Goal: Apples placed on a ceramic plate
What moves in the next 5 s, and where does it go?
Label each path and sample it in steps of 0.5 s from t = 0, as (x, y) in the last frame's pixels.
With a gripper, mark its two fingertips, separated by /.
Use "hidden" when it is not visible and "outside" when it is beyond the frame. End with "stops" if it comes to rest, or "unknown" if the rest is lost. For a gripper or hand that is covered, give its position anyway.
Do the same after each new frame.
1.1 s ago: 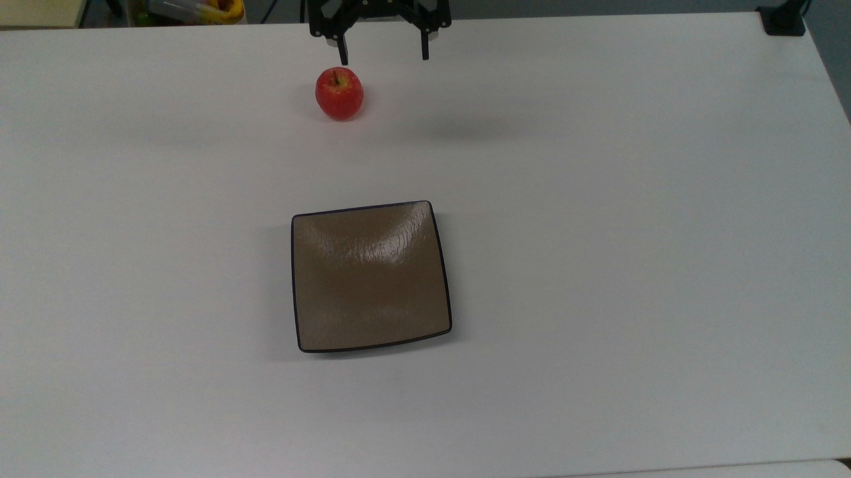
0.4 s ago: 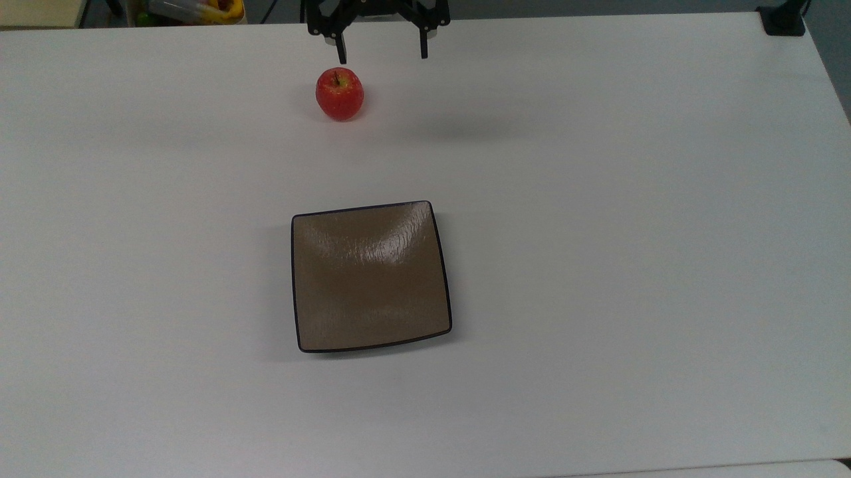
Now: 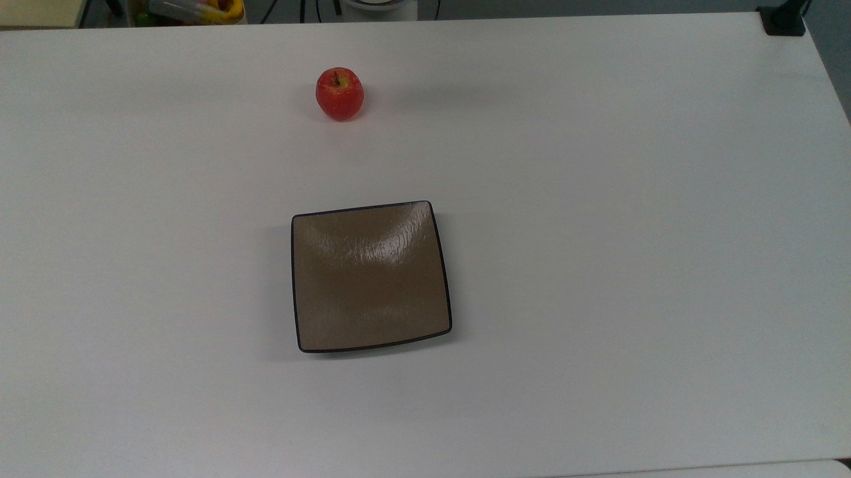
red apple: (339, 94) (339, 94) (339, 94) (339, 94) (341, 94) (342, 94) (333, 86) (332, 25) (347, 70) (361, 178) (374, 261)
gripper: (340, 9)/outside (304, 2)/outside (294, 45)/(343, 12) (305, 81)/(349, 53) (321, 101)/(360, 74) (322, 105)/(353, 84) (311, 96)/(345, 77) (305, 34)/(350, 12) (317, 63)/(366, 42) (344, 212)/(393, 200) (350, 263)/(396, 251)

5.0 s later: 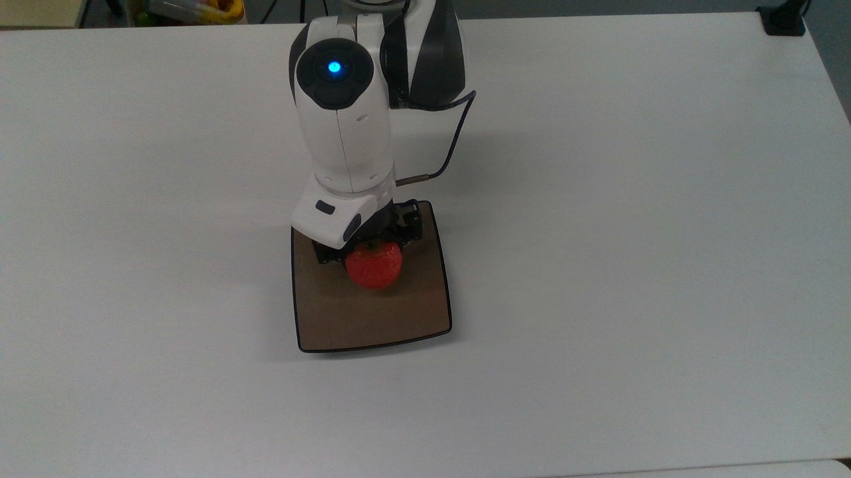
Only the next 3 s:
red apple: (374, 260) (372, 272) stops
gripper: (350, 262)/(396, 251) (348, 272)/(393, 261) (333, 273)/(390, 259) (327, 261)/(390, 251) (322, 148)/(397, 140) outside outside

